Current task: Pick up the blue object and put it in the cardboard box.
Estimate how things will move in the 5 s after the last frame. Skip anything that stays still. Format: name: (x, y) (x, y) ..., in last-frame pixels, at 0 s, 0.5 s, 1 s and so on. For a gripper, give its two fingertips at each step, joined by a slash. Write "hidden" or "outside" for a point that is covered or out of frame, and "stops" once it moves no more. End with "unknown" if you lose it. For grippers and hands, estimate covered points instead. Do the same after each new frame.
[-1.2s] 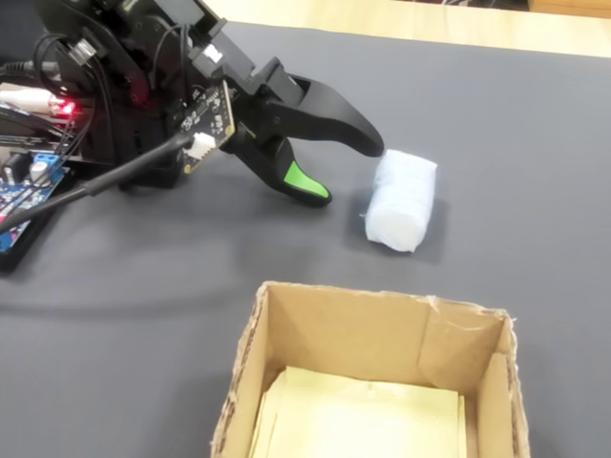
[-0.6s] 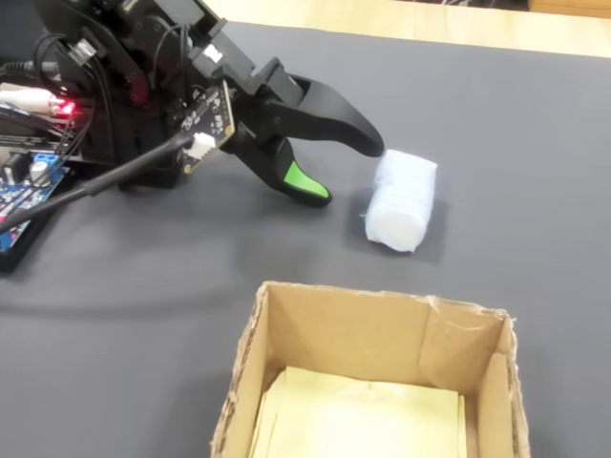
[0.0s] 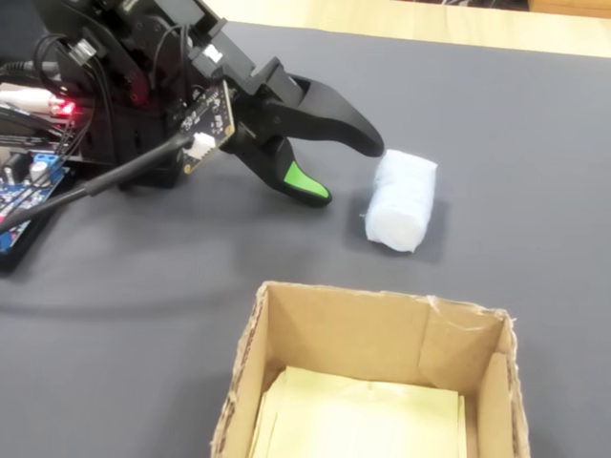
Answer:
light blue roll: (401, 200) (401, 200) (401, 200) (401, 200) (401, 200) (398, 202) (400, 202) (437, 192) (500, 161) (410, 281) hidden
black robot gripper: (327, 200)/(380, 152) (327, 200)/(380, 152) (332, 196)/(386, 148) (354, 172)/(414, 127) (367, 174)/(440, 148) (368, 193)/(441, 184) (371, 209)/(435, 202) (404, 205)/(470, 182) (453, 174)/(530, 138) (384, 274)/(430, 276) (384, 276)/(422, 266)

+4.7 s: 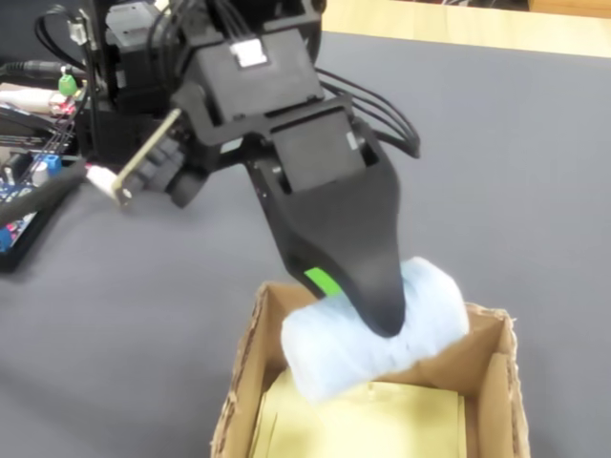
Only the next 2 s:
black robot gripper: (357, 314)/(390, 331) (402, 251)/(443, 222) (435, 189)/(482, 121) (404, 149)/(449, 81) (334, 198)/(385, 148)

